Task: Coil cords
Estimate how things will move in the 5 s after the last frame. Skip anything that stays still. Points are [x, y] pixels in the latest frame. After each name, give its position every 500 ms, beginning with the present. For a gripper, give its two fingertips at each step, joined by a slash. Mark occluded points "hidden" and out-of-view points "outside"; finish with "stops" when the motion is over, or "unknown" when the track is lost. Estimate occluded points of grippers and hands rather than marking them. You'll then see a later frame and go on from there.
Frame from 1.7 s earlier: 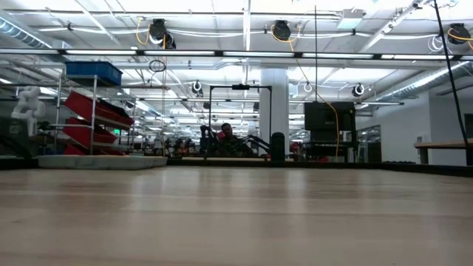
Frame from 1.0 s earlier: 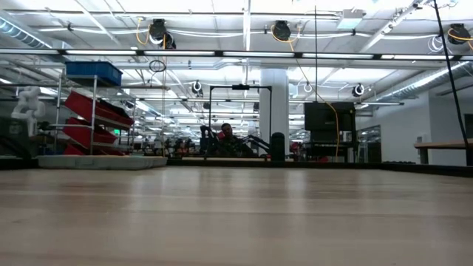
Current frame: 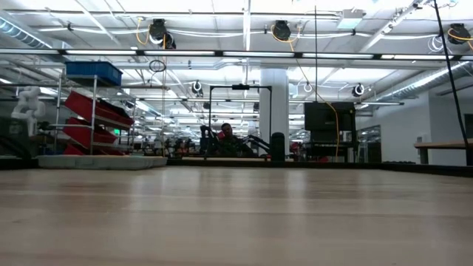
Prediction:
black spool with white cord: hidden hidden hidden hidden hidden hidden hidden hidden [258, 50] [261, 72] [266, 108]
right gripper: outside outside outside outside outside outside outside outside [269, 20]/[275, 31] [270, 43]/[276, 54] [271, 82]/[277, 92]

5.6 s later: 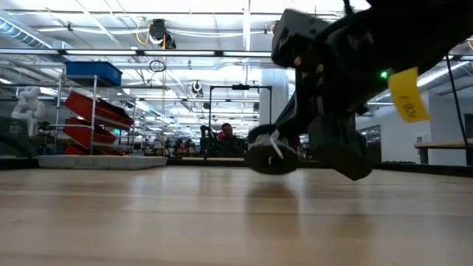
black spool with white cord: [271, 151] [271, 157] [270, 164] [270, 170] stops
left gripper: outside outside outside outside outside outside outside outside outside [185, 39]/[183, 45] [155, 48]/[154, 54]
right gripper: [272, 129]/[278, 138] [276, 130]/[280, 143] [279, 132]/[283, 149] [283, 134]/[285, 154] outside outside outside outside outside [410, 53]/[412, 59] [401, 58]/[403, 63]

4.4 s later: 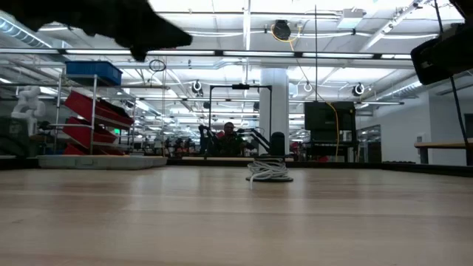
left gripper: [191, 37]/[189, 43] [161, 46]/[160, 52] [142, 52]/[141, 58] [139, 51]/[139, 57] [136, 51]/[136, 57] [129, 50]/[128, 56] [119, 48]/[118, 54] [108, 45]/[107, 51] stops
right gripper: [412, 52]/[414, 58] [402, 57]/[405, 62] [396, 58]/[399, 63] [395, 53]/[397, 58] [394, 48]/[396, 54] [393, 46]/[395, 52] [392, 47]/[394, 53] stops

